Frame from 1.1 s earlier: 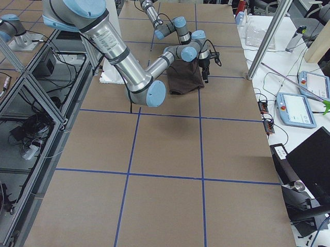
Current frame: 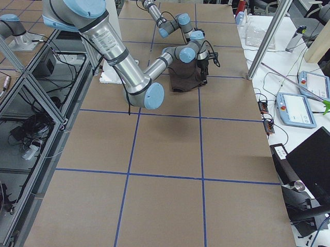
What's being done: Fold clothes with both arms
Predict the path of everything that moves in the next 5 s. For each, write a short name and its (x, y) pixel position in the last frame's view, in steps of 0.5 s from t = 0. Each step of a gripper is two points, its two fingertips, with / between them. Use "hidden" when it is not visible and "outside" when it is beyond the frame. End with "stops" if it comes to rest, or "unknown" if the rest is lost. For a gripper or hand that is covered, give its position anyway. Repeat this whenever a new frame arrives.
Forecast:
robot's left gripper: (196, 57)/(199, 58) (191, 58)/(194, 62) (190, 60)/(192, 65) (196, 57)/(199, 63) (202, 52)/(204, 59) (201, 44)/(202, 49) (202, 21)/(200, 27) (203, 1)/(200, 7) outside outside/(184, 1) (179, 0)/(179, 4)
robot's right gripper: (207, 76)/(206, 83) (206, 75)/(205, 83) (206, 75)/(205, 83) (205, 76)/(204, 84) (205, 76)/(204, 84) (206, 76)/(206, 85) (207, 92)/(211, 102) (197, 126)/(202, 141) (183, 143)/(185, 160) (174, 149)/(174, 166) (171, 153)/(171, 170)

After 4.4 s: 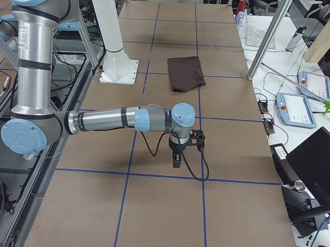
robot's left gripper: outside/(186, 1) (180, 0)/(179, 4) outside/(179, 4) outside/(180, 2) outside/(181, 1) stops
robot's right gripper: (175, 148)/(176, 165) (171, 153)/(171, 170) (172, 152)/(172, 169) (172, 152)/(172, 169) stops

